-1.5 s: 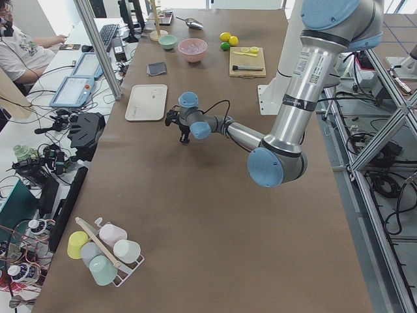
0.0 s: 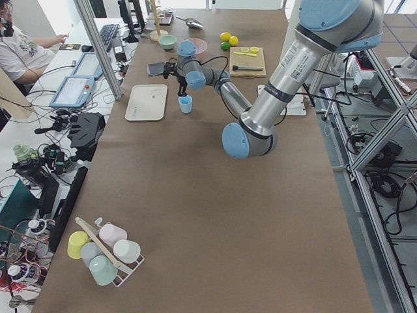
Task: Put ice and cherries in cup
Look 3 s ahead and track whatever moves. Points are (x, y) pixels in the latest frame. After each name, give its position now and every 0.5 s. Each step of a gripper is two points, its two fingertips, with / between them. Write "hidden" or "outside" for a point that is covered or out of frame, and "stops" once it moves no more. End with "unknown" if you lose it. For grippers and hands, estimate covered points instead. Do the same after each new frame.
robot gripper: (183, 97)/(181, 96) (185, 100)/(183, 99) (181, 105)/(179, 104) (173, 126)/(171, 124) (165, 159)/(162, 158) (157, 192)/(153, 190) (146, 194)/(142, 192)

